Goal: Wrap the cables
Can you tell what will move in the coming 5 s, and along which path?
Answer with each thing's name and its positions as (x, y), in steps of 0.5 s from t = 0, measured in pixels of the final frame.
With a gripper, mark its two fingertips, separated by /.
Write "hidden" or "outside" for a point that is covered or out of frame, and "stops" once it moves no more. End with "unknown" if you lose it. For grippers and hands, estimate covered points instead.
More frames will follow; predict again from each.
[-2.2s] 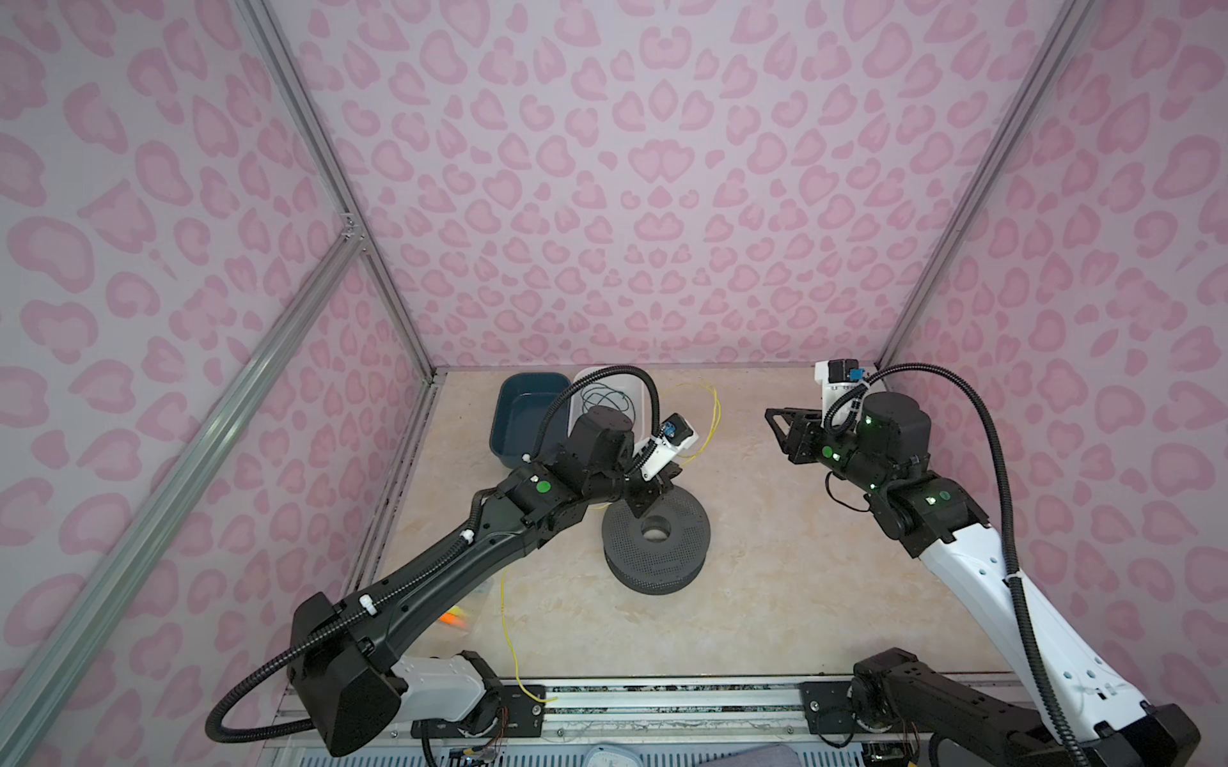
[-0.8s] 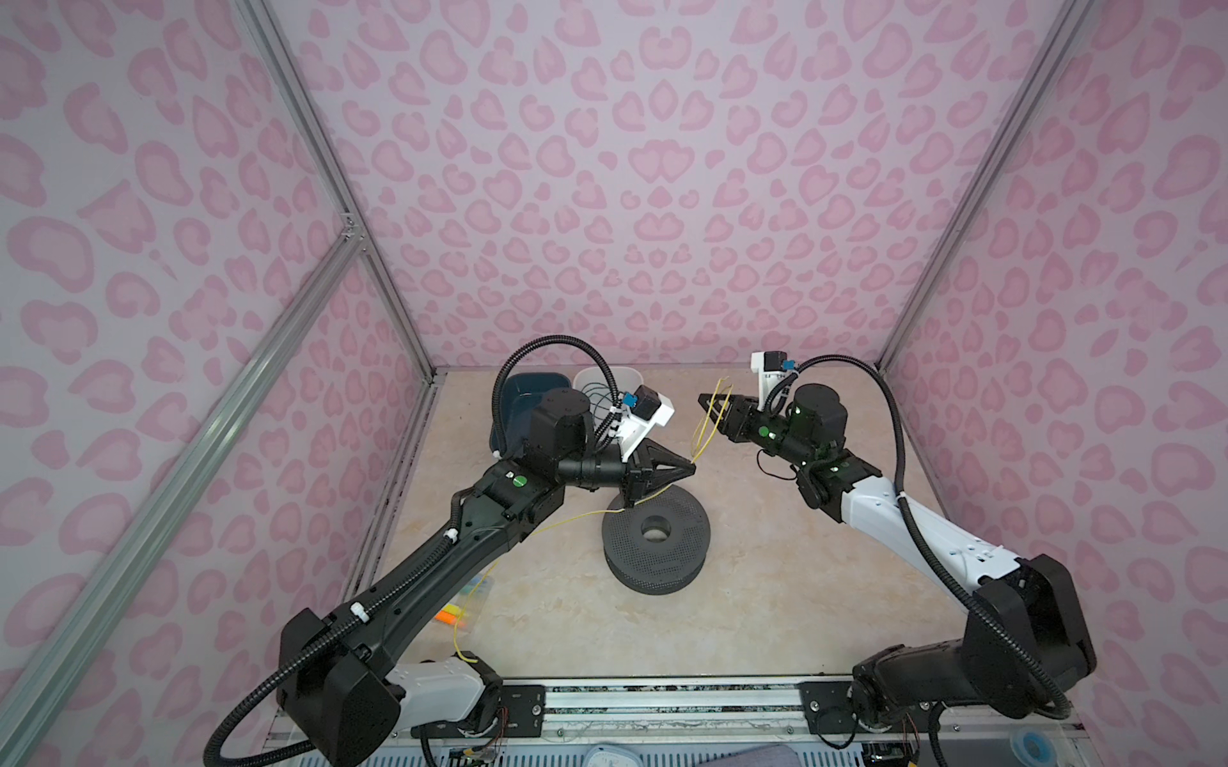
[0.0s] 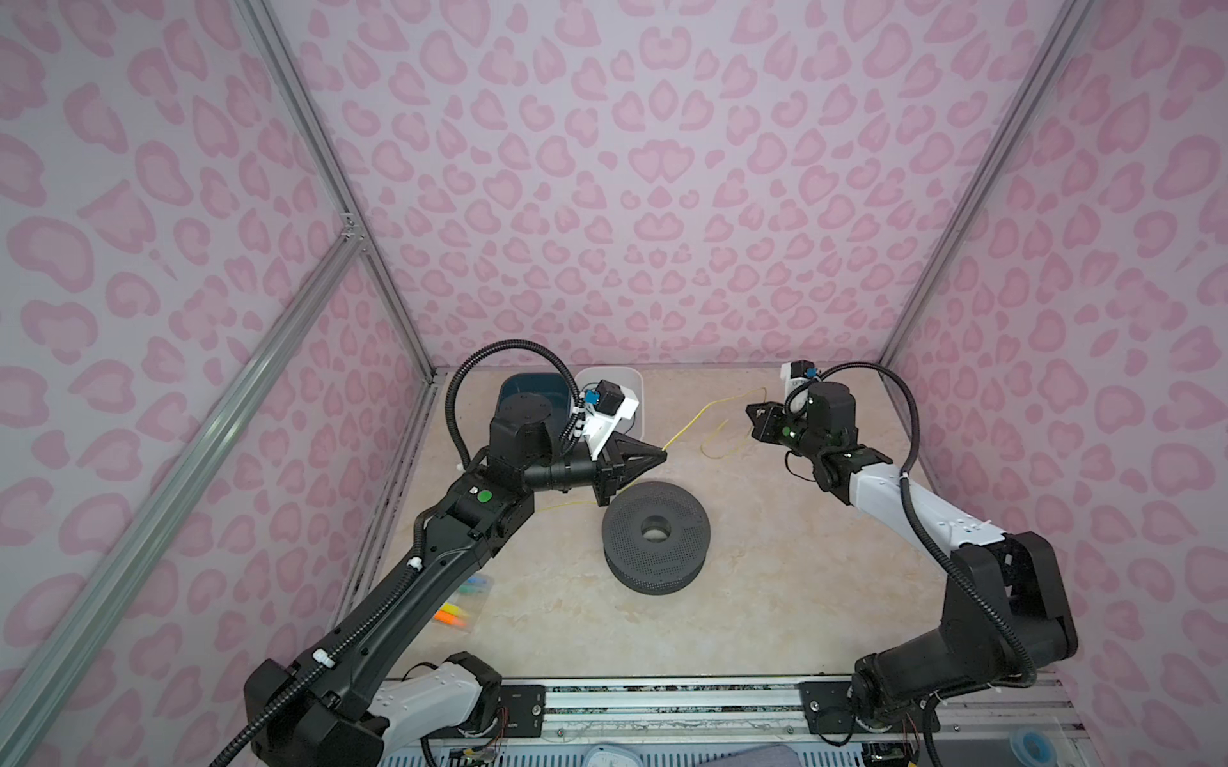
yellow cable: (656, 453) (641, 433) (641, 417) (651, 433) (642, 462) (635, 485) (633, 502) (628, 504) (632, 488) (639, 454) (652, 422)
robot's left gripper: (665, 455)/(666, 456) (623, 440)/(624, 440) (596, 432)/(597, 432) (565, 417)/(581, 425) (622, 386)/(646, 405) (685, 407)/(698, 423) (671, 403)/(689, 428) (685, 432)/(697, 451) (682, 443)/(683, 444) (671, 419)/(672, 420) (676, 403)/(677, 404)
robot's right gripper: (748, 408)/(750, 409) (782, 412)/(783, 412) (792, 408)/(793, 408) (761, 411)/(762, 411) (745, 412)/(746, 412) (728, 423)/(729, 422) (727, 426)/(728, 426) (721, 426)/(722, 425) (714, 432)/(728, 425) (755, 439)/(785, 442) (721, 439)/(726, 466)

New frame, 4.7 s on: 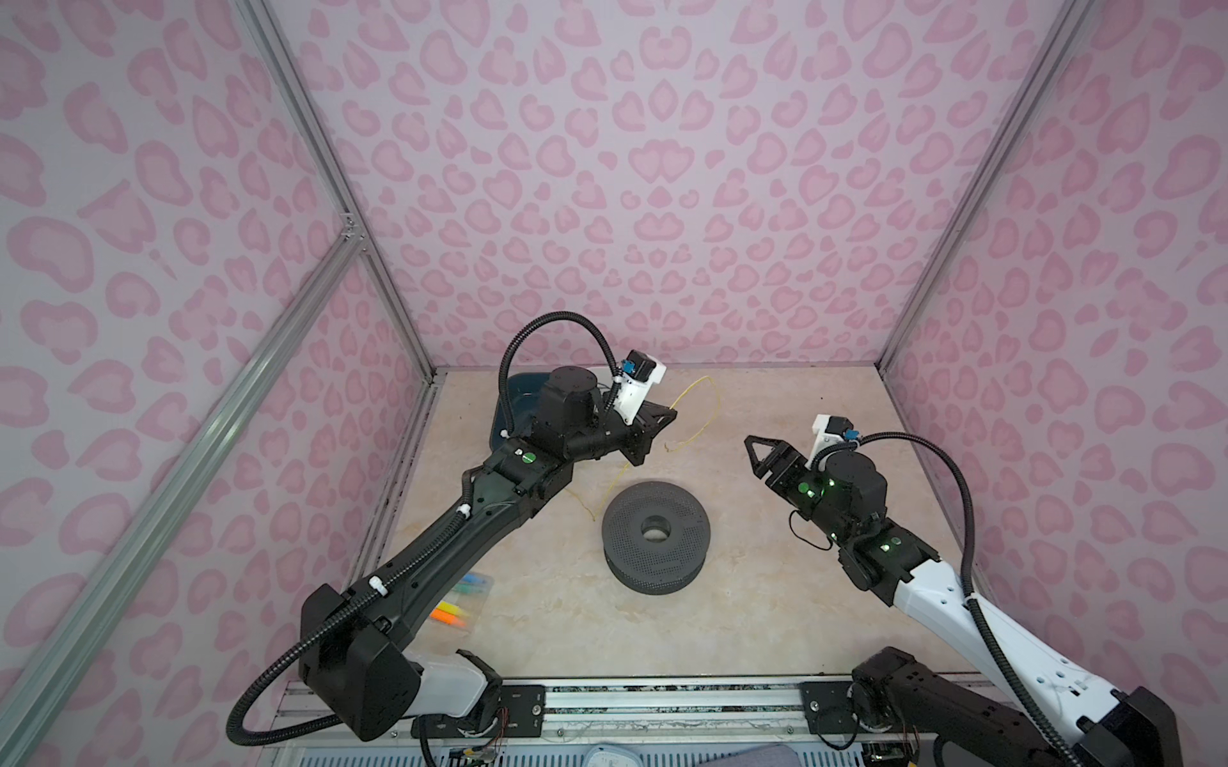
yellow cable: (643, 437) (660, 408) (666, 401) (670, 397) (666, 389) (645, 393) (638, 403) (633, 403) (630, 407) (613, 421) (622, 416)
robot's left gripper: (674, 412)/(675, 413) (678, 397)/(678, 398) (679, 397)/(680, 397) (680, 396)/(681, 397) (671, 393)/(672, 394) (635, 412)/(636, 413) (610, 431)/(611, 432) (593, 430)/(594, 431) (594, 427)/(595, 428) (600, 416)/(601, 417) (618, 400)/(620, 401)
robot's right gripper: (747, 440)/(767, 457) (700, 438)/(696, 467) (690, 420)/(677, 448) (671, 422)/(667, 430) (693, 420)/(693, 421) (758, 428)/(759, 428) (794, 392)/(795, 392) (793, 372)/(795, 371) (795, 364)/(796, 363) (752, 403)/(787, 383) (800, 389)/(835, 398)

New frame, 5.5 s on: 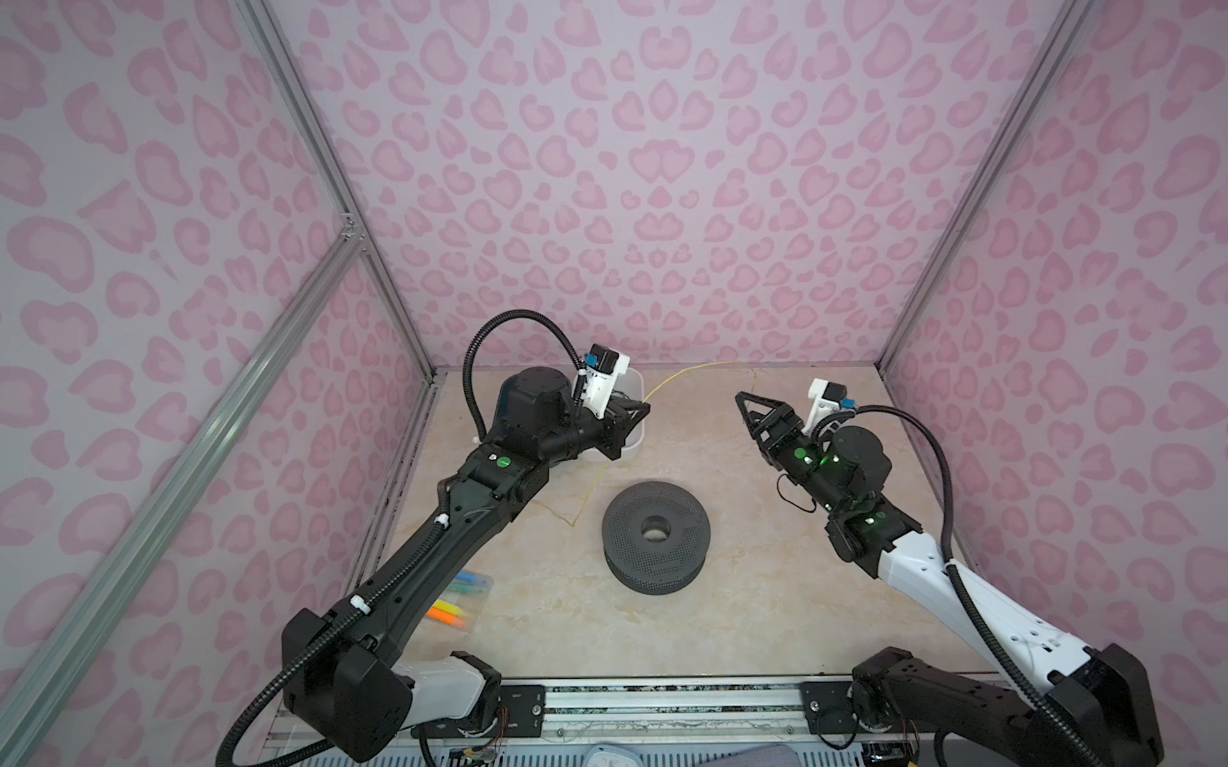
yellow cable: (637, 407) (662, 430) (680, 430) (694, 438) (696, 436) (692, 424) (688, 412) (679, 372) (686, 382) (690, 397) (687, 419)
robot's left gripper: (648, 407)/(649, 408) (675, 427)/(676, 427) (669, 431)/(687, 448) (663, 487)/(667, 491) (649, 485)/(666, 498) (663, 476)/(667, 479) (647, 457)/(648, 458) (662, 414)/(663, 415) (678, 422)/(679, 423) (680, 427)/(682, 428) (626, 442)/(661, 467)
robot's right gripper: (738, 396)/(748, 414) (686, 401)/(689, 409) (712, 385)/(712, 385) (762, 372)/(762, 373) (761, 375)/(761, 375) (762, 373)/(762, 374) (767, 368)/(767, 369) (735, 384)/(738, 399) (693, 391)/(700, 397) (668, 402)/(670, 403) (690, 387)/(690, 387)

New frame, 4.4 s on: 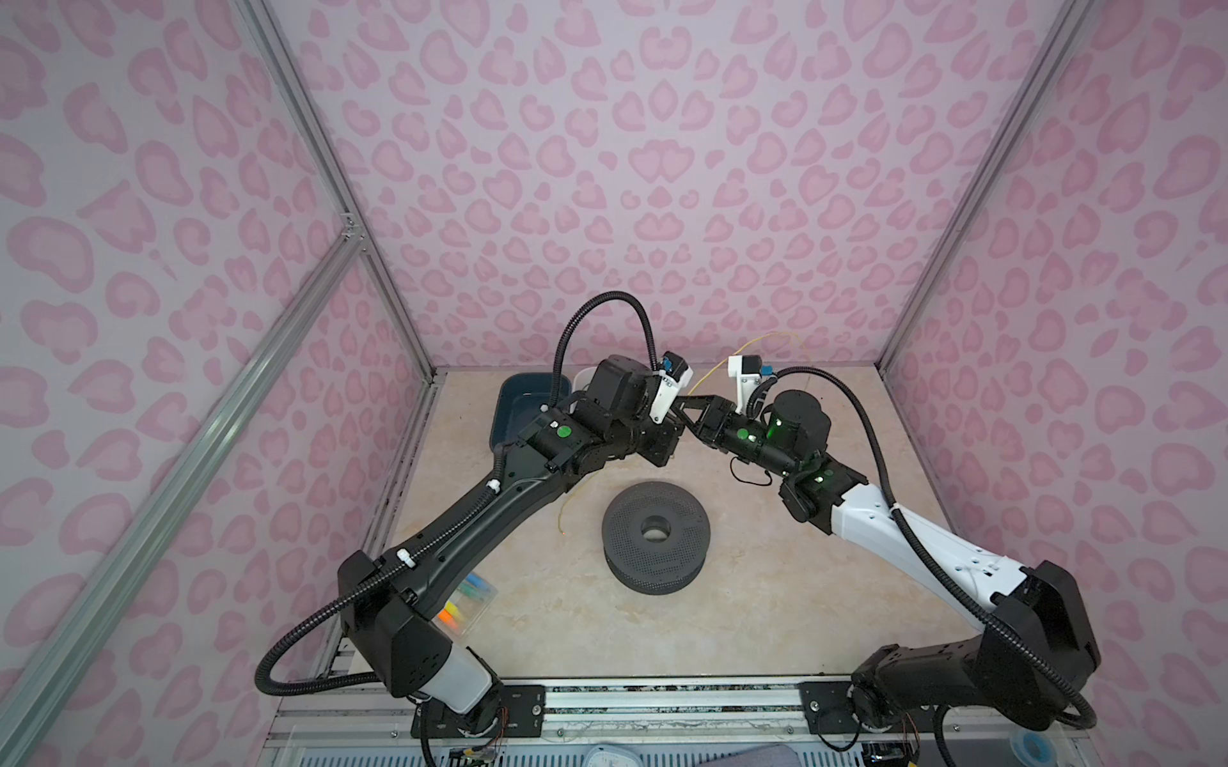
yellow cable: (691, 389) (687, 418) (689, 422) (689, 420) (696, 420) (718, 425) (719, 428) (726, 420) (741, 408) (748, 410) (755, 407)
robot's left gripper: (681, 425)/(682, 426) (644, 439)/(674, 461) (605, 448)/(642, 471) (630, 450)/(666, 487) (648, 447)/(667, 469) (652, 469)/(653, 471) (671, 482)/(672, 483) (701, 460)/(702, 461) (715, 464)/(716, 465) (694, 464)/(718, 480) (677, 515)/(701, 533)
robot's right gripper: (669, 401)/(675, 406) (685, 394)/(685, 394) (691, 379)/(691, 379) (687, 380)/(687, 380) (692, 381)/(692, 381) (749, 360)/(749, 360) (769, 364)/(769, 364) (776, 403)/(785, 423) (711, 431)/(719, 439) (720, 426)/(721, 427) (736, 422)/(737, 423)

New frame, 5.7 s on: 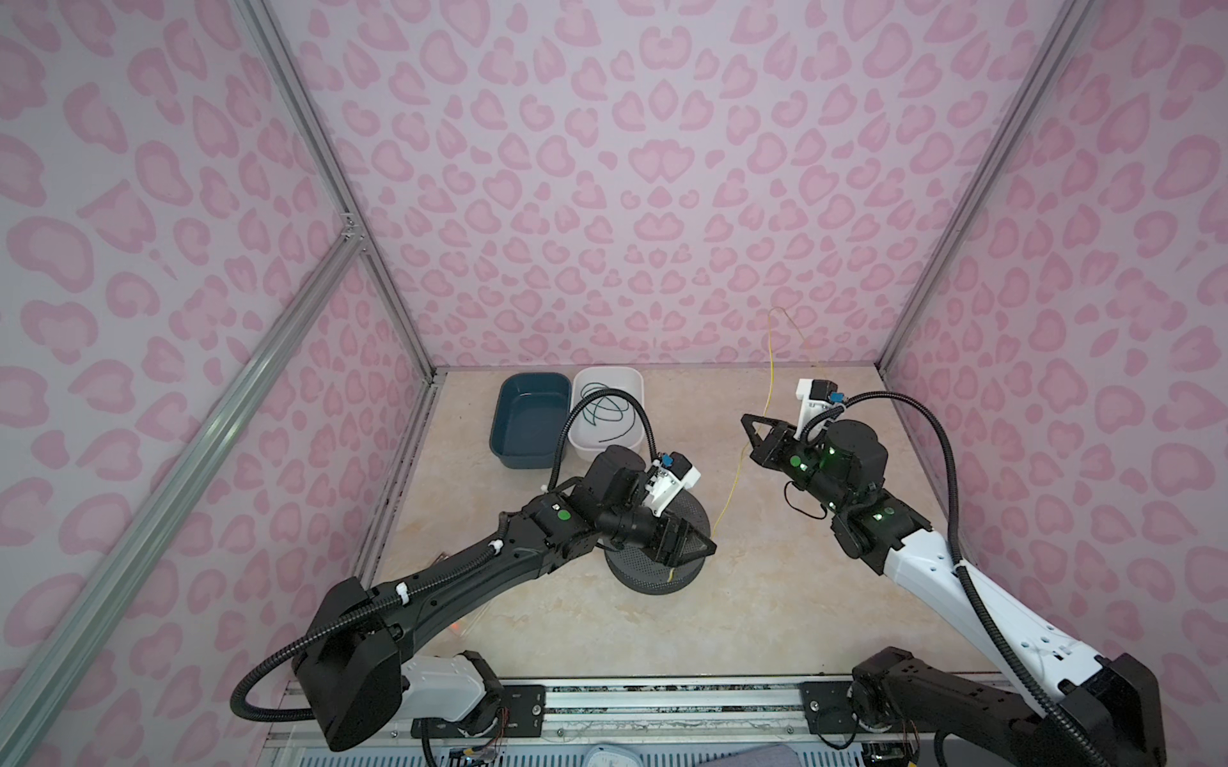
yellow cable: (766, 403) (764, 392) (760, 383) (755, 373) (758, 366) (735, 364) (715, 365) (723, 371) (729, 375) stops
robot's left gripper: (695, 536)/(714, 550) (693, 559)/(697, 562) (682, 544)/(683, 545) (706, 506)/(707, 506) (707, 504)/(708, 505) (706, 492)/(707, 493) (706, 493)/(707, 494) (701, 488)/(714, 498) (690, 505)/(707, 518) (693, 514)/(695, 516) (697, 511)/(698, 511)
robot's right gripper: (743, 418)/(743, 419) (742, 412)/(743, 413) (733, 408)/(745, 413) (731, 453)/(747, 463) (708, 464)/(710, 467) (709, 468)/(711, 473) (709, 468)/(709, 468) (713, 469)/(713, 470) (716, 468)/(716, 469) (715, 468)/(716, 469) (702, 480)/(702, 480)

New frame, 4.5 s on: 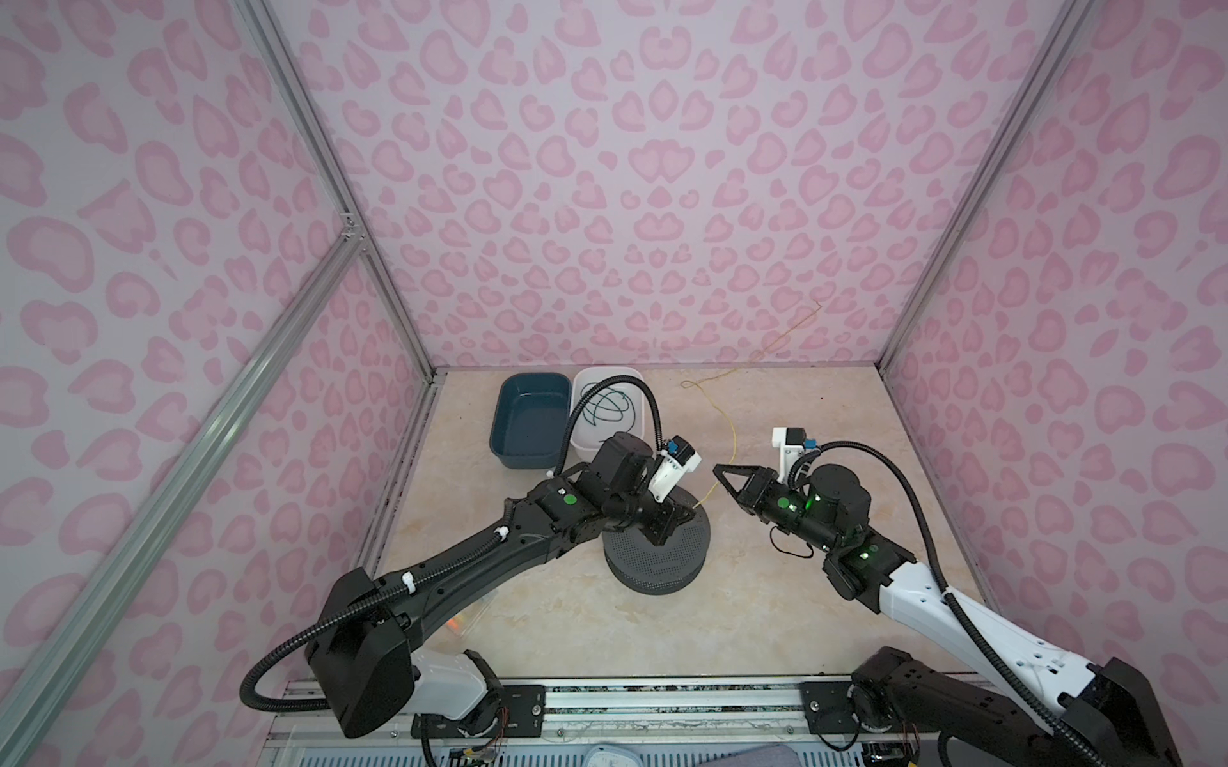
yellow cable: (729, 378) (729, 380) (750, 387) (758, 390) (761, 392) (773, 392) (798, 387) stops
dark grey spool: (656, 537) (656, 537) (656, 537) (656, 537) (656, 537) (656, 537) (656, 537) (656, 537) (658, 536) (647, 516) (627, 487)
robot's left gripper: (693, 514)/(695, 516) (697, 511)/(698, 511) (653, 497)/(680, 518) (557, 524)/(597, 518) (545, 529)/(584, 517) (541, 540)/(575, 522) (574, 530)/(601, 516) (603, 543)/(621, 529) (616, 538)/(625, 531) (625, 521)/(626, 520) (622, 469)/(624, 469)
robot's right gripper: (715, 468)/(716, 469) (702, 480)/(702, 480) (717, 473)/(717, 473) (718, 469)/(719, 470) (714, 466)/(714, 467) (730, 464)/(730, 465) (736, 438)/(737, 439) (741, 443)/(742, 443) (745, 448)/(746, 449) (747, 444)/(747, 445) (754, 440)/(754, 440)

